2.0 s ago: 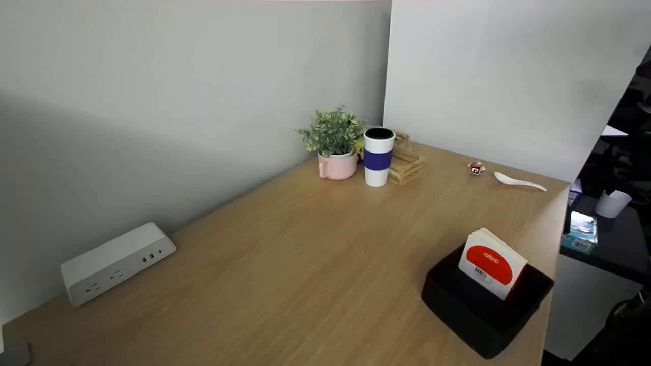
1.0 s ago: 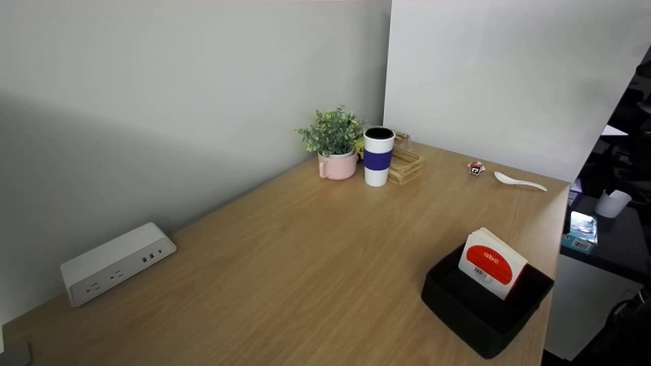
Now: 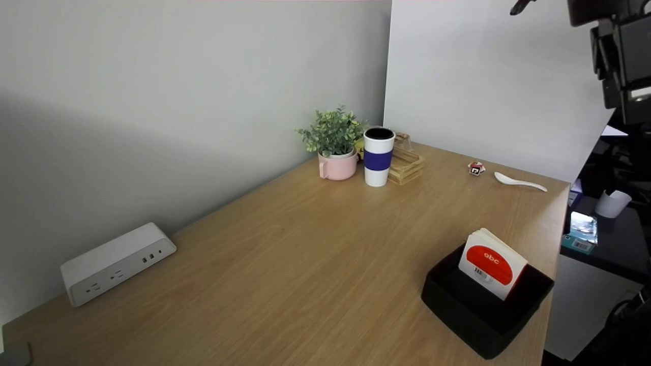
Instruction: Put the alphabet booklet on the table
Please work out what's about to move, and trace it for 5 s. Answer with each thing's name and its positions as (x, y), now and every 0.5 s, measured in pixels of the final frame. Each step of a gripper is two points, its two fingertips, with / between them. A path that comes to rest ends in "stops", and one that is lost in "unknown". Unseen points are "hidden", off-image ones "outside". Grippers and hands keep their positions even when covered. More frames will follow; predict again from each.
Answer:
gripper: (614, 106)/(637, 120) (566, 136)/(562, 132) (542, 170)/(509, 165) (560, 179)/(524, 179) (547, 177)/(508, 179) (523, 179)/(486, 189) (504, 189)/(470, 201) (503, 192)/(470, 205) (488, 212)/(460, 227) (504, 225)/(475, 243) (517, 237)/(484, 257)

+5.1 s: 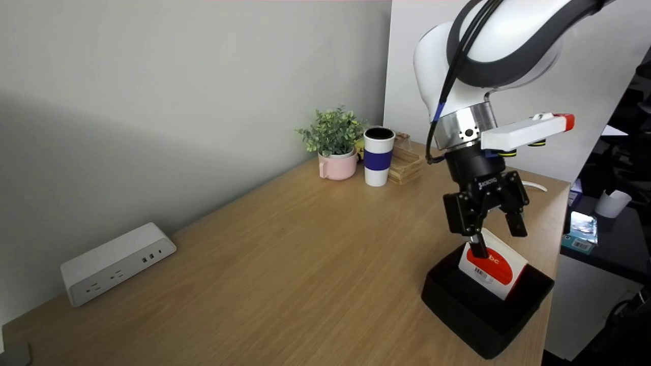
white and red abc booklet: (492, 263) (492, 263) (492, 263) (492, 263) (490, 270) (490, 272) (497, 275) (516, 268) (536, 255) (560, 245) (551, 247)
gripper: (517, 237)/(484, 257) (518, 244)/(482, 263) (521, 260)/(481, 280) (520, 266)/(484, 283) (510, 275)/(495, 282) (504, 279)/(498, 282) (510, 285)/(503, 287) (530, 281)/(522, 284) (547, 270)/(539, 273) (579, 255)/(570, 257) (578, 254)/(571, 257)

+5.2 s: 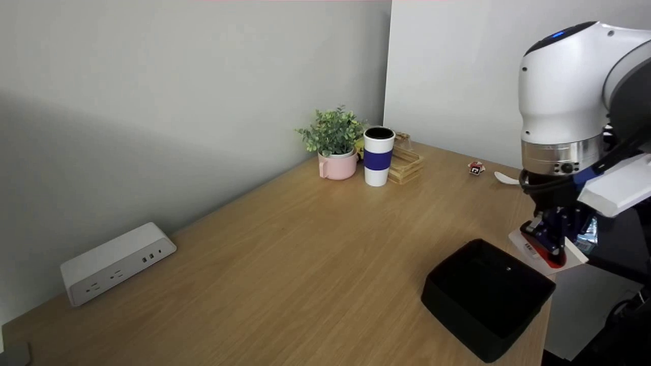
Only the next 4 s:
white and red abc booklet: (547, 248) (517, 248) (506, 246) (497, 250) stops
black open box: (487, 300) (485, 302) (483, 305) (484, 309) (481, 315) (476, 319) (471, 321) (466, 323) (466, 323)
gripper: (563, 259)/(558, 262) (528, 259)/(526, 263) (517, 250)/(517, 255) (514, 251)/(516, 256) (512, 253)/(519, 274) (510, 251)/(515, 282) (518, 252)/(506, 282) (558, 257)/(525, 282) (597, 272)/(552, 292)

